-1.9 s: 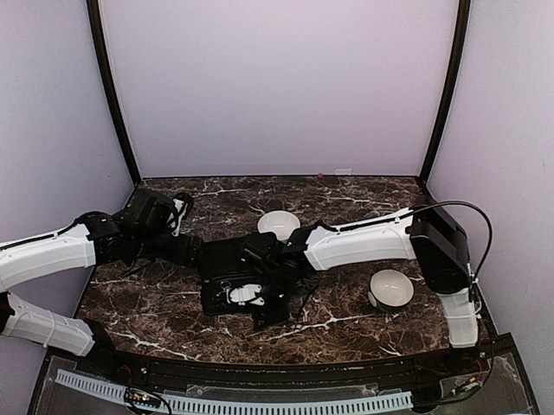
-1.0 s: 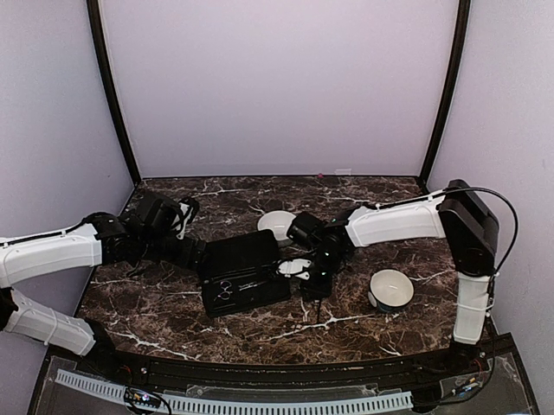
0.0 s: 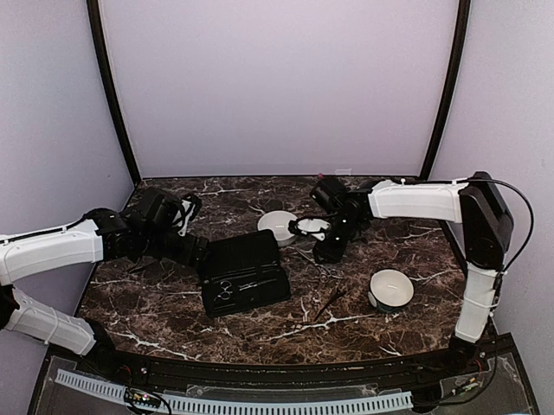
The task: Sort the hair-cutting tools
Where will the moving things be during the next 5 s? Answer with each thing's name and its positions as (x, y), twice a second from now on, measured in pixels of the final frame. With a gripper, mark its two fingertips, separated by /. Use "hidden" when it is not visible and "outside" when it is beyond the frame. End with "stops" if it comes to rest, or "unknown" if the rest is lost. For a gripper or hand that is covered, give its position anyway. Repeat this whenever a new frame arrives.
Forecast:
black zip case: (243, 273) (243, 273) (243, 273) (243, 273) (247, 275) (255, 280) (261, 284) stops
silver scissors: (237, 289) (237, 289) (237, 289) (237, 289) (241, 290) (250, 293) (255, 293) stops
silver thinning shears: (313, 262) (313, 262) (313, 261) (315, 261) (316, 265) (314, 278) (311, 292) (306, 291) (301, 291) (297, 293) (290, 297)
robot's left gripper: (185, 242)/(211, 251) (185, 241)/(210, 249) (178, 237)/(206, 247) (197, 238)/(212, 252) (219, 242)/(222, 246) (240, 257)/(240, 258) (245, 260)/(245, 261) stops
robot's right gripper: (318, 262)/(323, 252) (312, 268)/(317, 260) (315, 267)/(316, 264) (319, 259)/(320, 257) (323, 266)/(324, 263) (318, 281)/(318, 278) (317, 289)/(316, 285) (315, 287)/(314, 284) (307, 288)/(305, 285) (302, 296)/(301, 293) (291, 298)/(289, 295)

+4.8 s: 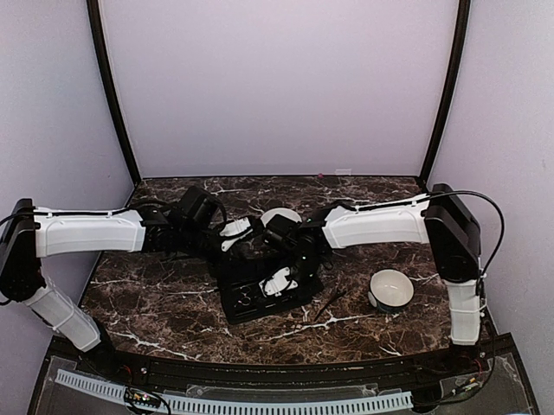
silver thinning shears: (293, 296) (284, 298) (284, 298) (284, 298) (284, 298) (284, 298) (282, 298) (280, 298) stops
robot's right gripper: (295, 297)/(294, 294) (283, 302)/(281, 299) (282, 305)/(279, 297) (287, 298)/(284, 287) (292, 300)/(289, 290) (289, 299)/(288, 294) (283, 302)/(282, 295) (291, 302)/(290, 292) (297, 299)/(297, 290) (290, 302)/(290, 293) (286, 303)/(286, 294)

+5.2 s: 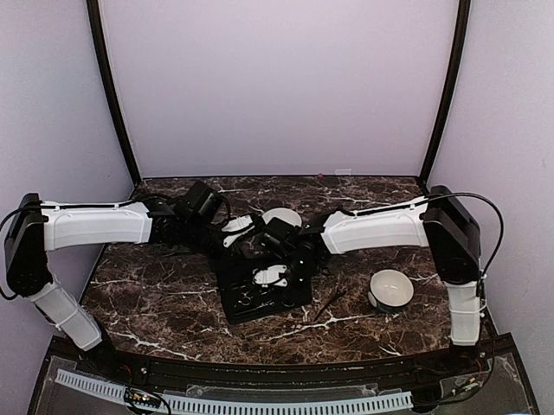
black zip case: (261, 284) (261, 284) (273, 300) (275, 292) (275, 288) (274, 286) (274, 286) (274, 286) (274, 286) (275, 287) (279, 297)
silver scissors: (255, 293) (255, 293) (267, 304) (270, 301) (271, 300) (271, 300) (271, 300) (271, 300) (271, 300) (272, 301) (275, 311)
silver thinning shears: (275, 299) (275, 299) (285, 308) (286, 309) (287, 310) (287, 310) (287, 310) (287, 310) (287, 310) (287, 310) (290, 321)
robot's left gripper: (247, 263)/(247, 263) (248, 264)/(248, 264) (262, 287)/(262, 287) (266, 272)/(267, 276) (256, 222)/(275, 255) (184, 179)/(216, 200) (186, 184)/(215, 189) (188, 183)/(215, 187) (178, 196)/(206, 199) (188, 196)/(211, 201) (210, 207)/(227, 214)
robot's right gripper: (286, 303)/(286, 293) (298, 298)/(298, 285) (359, 254)/(363, 244) (354, 260)/(357, 250) (355, 257)/(359, 247) (364, 239)/(369, 227) (359, 240)/(367, 222) (297, 303)/(295, 289) (287, 323)/(284, 312) (289, 321)/(289, 320) (292, 340)/(292, 339)

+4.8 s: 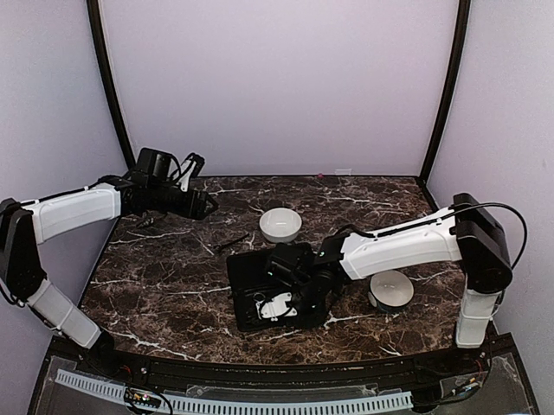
black zip case: (276, 288) (284, 314) stops
silver scissors: (273, 302) (279, 330) stops
silver thinning shears: (288, 311) (294, 342) stops
black hair clip: (231, 243) hidden hidden hidden (231, 243) (231, 243) (231, 243) (231, 243) (234, 256) (243, 300) (249, 309)
robot's left gripper: (201, 202)/(218, 207) (244, 234)/(256, 248) (258, 273)/(267, 287) (255, 275)/(265, 287) (215, 222)/(233, 235) (223, 222)/(234, 231) (229, 239)/(236, 246) (231, 246)/(233, 247) (240, 251)/(241, 251) (237, 298)/(237, 299) (242, 307)/(242, 308)
robot's right gripper: (290, 325)/(289, 324) (301, 354)/(298, 348) (316, 313)/(312, 300) (329, 276)/(329, 265) (347, 250)/(350, 240) (346, 260)/(348, 250) (343, 264)/(345, 253) (343, 264)/(344, 254) (342, 266)/(344, 255) (332, 282)/(333, 273) (322, 300)/(322, 292)

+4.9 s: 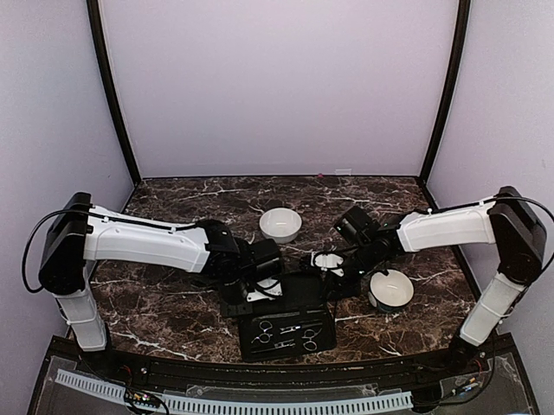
black hair clip: (248, 309) (260, 310) (269, 309) (277, 307) (265, 298) (254, 304) (265, 304) (275, 302) (280, 302) (285, 301) (285, 301)
robot's left gripper: (240, 307)/(240, 307) (252, 310)/(252, 310) (262, 308)/(262, 308) (274, 305)/(274, 307) (264, 280)/(266, 289) (244, 302)/(244, 302) (258, 302)/(258, 302) (263, 308)/(263, 308) (262, 304)/(263, 306) (248, 187)/(273, 214) (222, 180)/(251, 201)
robot's right gripper: (323, 299)/(324, 290) (322, 302)/(322, 294) (321, 302)/(322, 294) (321, 302)/(322, 294) (322, 302)/(322, 294) (322, 302)/(322, 294) (322, 302)/(322, 294) (322, 301)/(322, 293) (322, 299)/(322, 291) (338, 286)/(337, 275) (352, 294)/(349, 283)

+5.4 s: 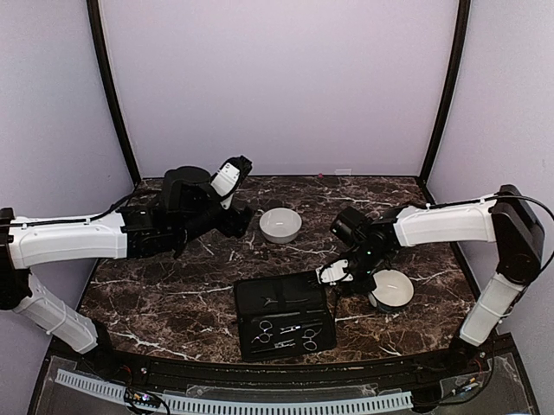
black zip case: (284, 315) (284, 315) (261, 311) (261, 311) (261, 311) (261, 311) (262, 313) (278, 320) (283, 322) stops
silver scissors: (279, 330) (279, 330) (253, 325) (253, 325) (253, 325) (253, 325) (253, 325) (266, 332) (271, 335) stops
silver thinning shears: (294, 342) (294, 342) (274, 336) (274, 335) (274, 335) (274, 335) (274, 335) (284, 347) (287, 351) stops
black hair clip: (336, 304) (336, 304) (327, 303) (326, 288) (322, 274) (317, 269) (317, 270) (318, 276) (314, 284) (308, 292) (301, 292)
black hair clip: (285, 301) (285, 301) (260, 296) (260, 296) (260, 296) (260, 296) (260, 296) (279, 305) (285, 308) stops
robot's left gripper: (230, 187)/(257, 206) (233, 192)/(260, 211) (234, 194)/(260, 214) (234, 191)/(261, 210) (217, 226)/(244, 236) (191, 288)/(214, 291) (211, 296)/(215, 296) (233, 300)/(233, 300) (240, 301)/(240, 301) stops
robot's right gripper: (345, 295)/(342, 285) (344, 300)/(342, 293) (350, 296)/(349, 295) (355, 281)/(355, 281) (349, 267)/(349, 266) (342, 268)/(342, 268) (340, 270)/(340, 269) (339, 273)/(339, 272) (337, 289)/(337, 288) (333, 287)/(333, 286) (322, 289)/(322, 288)

